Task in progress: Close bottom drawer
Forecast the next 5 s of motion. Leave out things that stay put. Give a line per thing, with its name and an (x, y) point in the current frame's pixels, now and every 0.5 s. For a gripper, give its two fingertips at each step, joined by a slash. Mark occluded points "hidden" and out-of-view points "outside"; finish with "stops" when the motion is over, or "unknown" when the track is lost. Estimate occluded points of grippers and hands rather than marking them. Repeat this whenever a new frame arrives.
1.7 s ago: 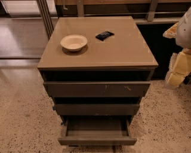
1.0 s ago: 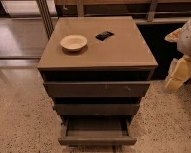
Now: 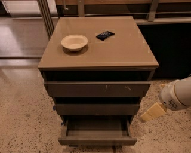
robot gripper with yellow fingers: (140, 120)/(160, 86) (140, 111)/(153, 90) (140, 111)/(148, 97) (139, 115)/(144, 106) (138, 118)/(140, 114) (130, 125)/(132, 122) (128, 127)/(130, 125) (128, 131)/(129, 129) (128, 139)/(129, 137) (129, 146)/(130, 144) (129, 149)/(130, 147)

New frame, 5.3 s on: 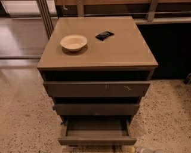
grey wooden drawer: (98, 131) (98, 131) (98, 131) (98, 131) (98, 131) (98, 131) (98, 130) (97, 128) (97, 126) stops
robot gripper with yellow fingers: (129, 149)/(130, 147) (128, 145)/(129, 143) (128, 144)/(129, 142) (126, 141)/(127, 139) (125, 140)/(127, 138) (125, 140)/(127, 139) (125, 140)/(127, 139) (123, 135)/(124, 133) (120, 129)/(121, 127) (120, 132)/(121, 130) (120, 135)/(121, 134)

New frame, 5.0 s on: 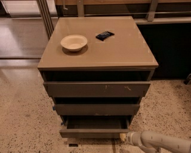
grey wooden drawer: (97, 126) (97, 126) (97, 125) (97, 124) (97, 121) (97, 120) stops
robot gripper with yellow fingers: (120, 135)/(121, 134) (119, 133)/(121, 131) (119, 131)/(121, 130) (120, 130)/(121, 129) (120, 128)/(121, 127) (120, 126)/(122, 124) (121, 123)/(122, 121) (121, 123)/(123, 122) (123, 127)/(124, 126) (123, 128)/(124, 126) (121, 128)/(122, 127)

